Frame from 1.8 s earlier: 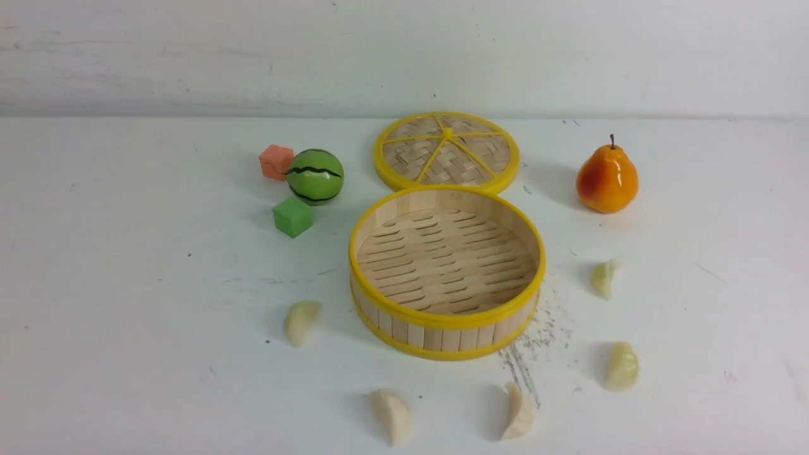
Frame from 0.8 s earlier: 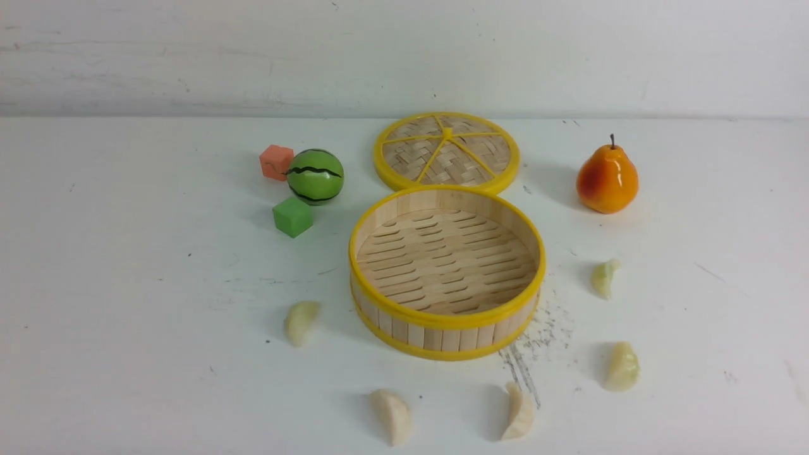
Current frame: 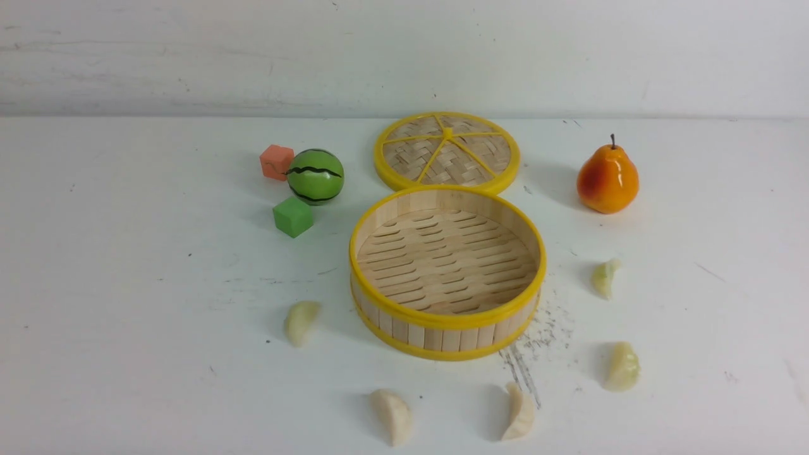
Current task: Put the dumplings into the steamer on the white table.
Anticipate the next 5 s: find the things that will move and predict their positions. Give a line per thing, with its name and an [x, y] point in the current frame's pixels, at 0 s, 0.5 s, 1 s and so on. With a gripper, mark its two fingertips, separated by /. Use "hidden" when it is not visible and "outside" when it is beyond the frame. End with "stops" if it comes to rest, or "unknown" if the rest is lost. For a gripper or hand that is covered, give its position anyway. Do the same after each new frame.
pale green dumpling: [302, 322] [302, 322] [302, 322] [302, 322] [302, 322] [302, 322] [302, 322] [302, 322] [298, 324] [334, 230] [408, 223]
robot's left gripper: outside outside outside outside/[28, 434] outside outside/[36, 329] [201, 319]/[231, 323] [258, 296]/[297, 304] [272, 312]/[320, 323] [303, 245]/[326, 249] [473, 214]/[496, 217]
robot's right gripper: outside outside outside outside outside outside [672, 275]/[672, 275] [740, 451]/[742, 450] [738, 445]/[741, 443] [725, 419]/[728, 417] [723, 418]/[728, 416]

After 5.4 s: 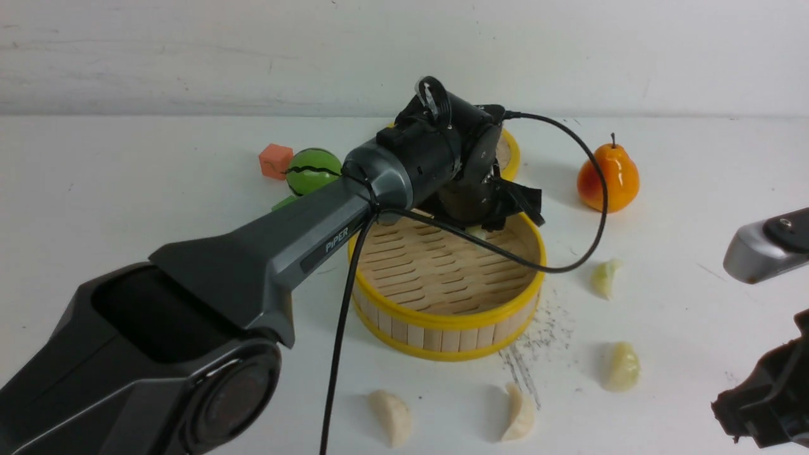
pale green dumpling: [475, 235] [462, 239] [457, 234] stops
white dumpling: [392, 415] [392, 415] [392, 415] [392, 415] [383, 412] [388, 336] [424, 226] [415, 233] [421, 241] stops
robot's left gripper: [470, 222]/[493, 222] [432, 158]/[489, 167] [352, 179]/[417, 196] [318, 395]/[380, 396] [354, 418]/[409, 417] [380, 344]/[405, 349] [419, 213]/[442, 219] [406, 235]/[427, 237] [403, 237]/[442, 241] [365, 38]/[387, 40] [184, 260]/[184, 260]
robot's right gripper: [722, 418]/[728, 415] [722, 417]/[728, 414] [721, 420]/[728, 416] [710, 410]/[719, 406] [710, 411]/[719, 406] [709, 411]/[720, 405] [706, 410]/[717, 404] [705, 409]/[717, 403] [702, 406]/[715, 399] [639, 430]/[646, 424] [553, 403]/[559, 399]

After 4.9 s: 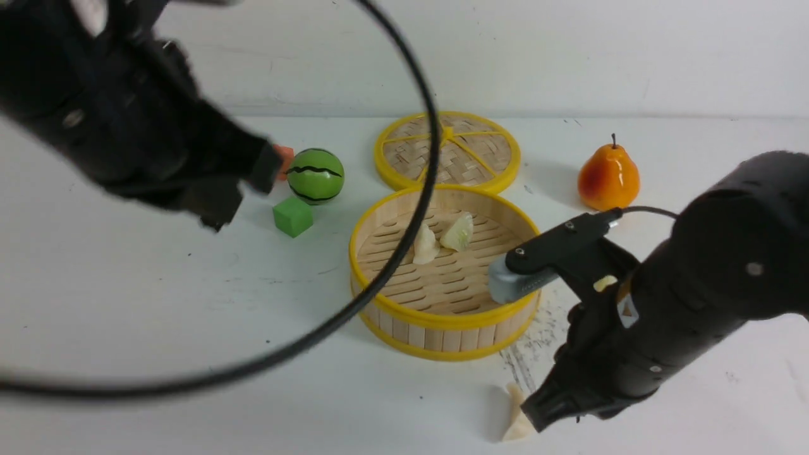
white dumpling: [518, 412] [523, 412] [527, 412] [453, 248] [411, 286] [399, 282] stops
pale green dumpling: hidden hidden [622, 367] [622, 367] [622, 367] [622, 367] [622, 367] [620, 364] [594, 327] [490, 244] [454, 283]
robot's left gripper: [225, 206]/[225, 206] [84, 447]/[84, 447] outside outside outside outside [48, 436]/[51, 437] [59, 414]/[62, 415] [55, 411]/[58, 412] [52, 420]/[56, 422] outside
robot's right gripper: [562, 404]/[564, 403] [485, 411]/[538, 393] [515, 418]/[535, 410] [443, 250]/[463, 241] [398, 294]/[423, 284] [438, 219]/[486, 195] [612, 338]/[666, 324] [591, 369]/[641, 367] [589, 320]/[613, 317] [467, 252]/[489, 245] [435, 285]/[470, 275]

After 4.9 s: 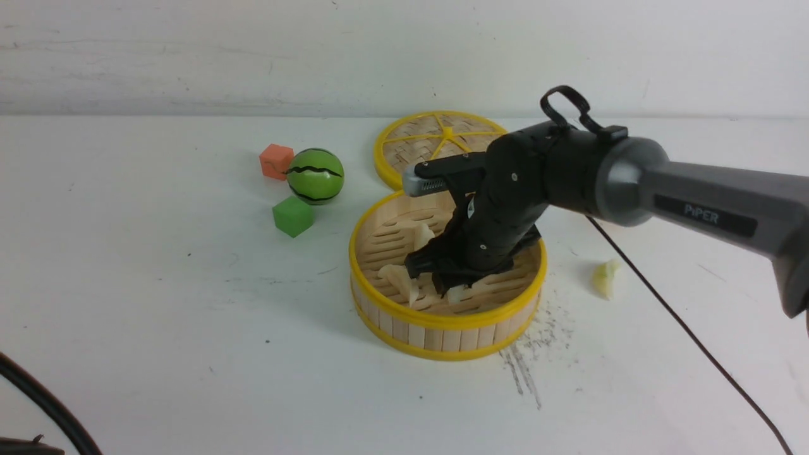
pale green dumpling: [605, 278] [605, 274] [605, 270] [604, 265] [515, 234] [483, 279] stops
robot's left gripper: outside [31, 450]/[38, 453] [35, 439]/[44, 442] [38, 442]/[48, 445] [40, 435]/[51, 440] outside outside outside outside stops
robot's right gripper: [438, 286]/[464, 278] [539, 192]/[588, 181] [592, 272]/[631, 273] [585, 266]/[603, 266] [485, 234]/[503, 230] [461, 269]/[493, 263] [536, 136]/[555, 129] [690, 188]/[690, 188] outside outside outside

